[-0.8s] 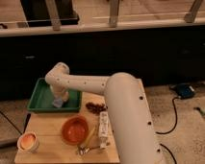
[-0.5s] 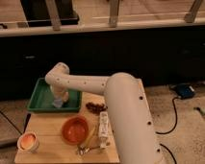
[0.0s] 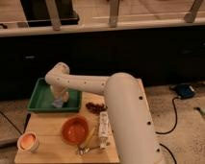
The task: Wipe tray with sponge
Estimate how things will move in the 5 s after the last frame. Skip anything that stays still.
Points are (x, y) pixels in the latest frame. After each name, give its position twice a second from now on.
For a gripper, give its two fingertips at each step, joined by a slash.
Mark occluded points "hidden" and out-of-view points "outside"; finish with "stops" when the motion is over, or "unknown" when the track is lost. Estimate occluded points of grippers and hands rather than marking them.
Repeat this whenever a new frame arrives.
blue sponge: (58, 102) (61, 102) (63, 101) (67, 98) (66, 94) (62, 96) (65, 98) (68, 93) (58, 96) (60, 99) (64, 97)
robot's right gripper: (60, 100)/(58, 99) (60, 100)/(58, 100) (60, 100)/(59, 100) (71, 96)/(69, 95) (71, 90)/(69, 89) (61, 94)/(59, 93) (68, 96)/(66, 95) (70, 91)/(69, 90) (57, 92)/(56, 91) (59, 97)/(57, 96) (70, 94)/(68, 94)

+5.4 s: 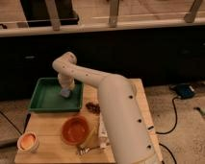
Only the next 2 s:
blue sponge: (66, 93) (58, 98) (67, 99) (71, 97) (71, 97)
robot's right gripper: (67, 89)/(65, 88) (60, 95)/(58, 94) (69, 98)/(67, 97) (72, 93)/(71, 93) (72, 93)/(71, 93)

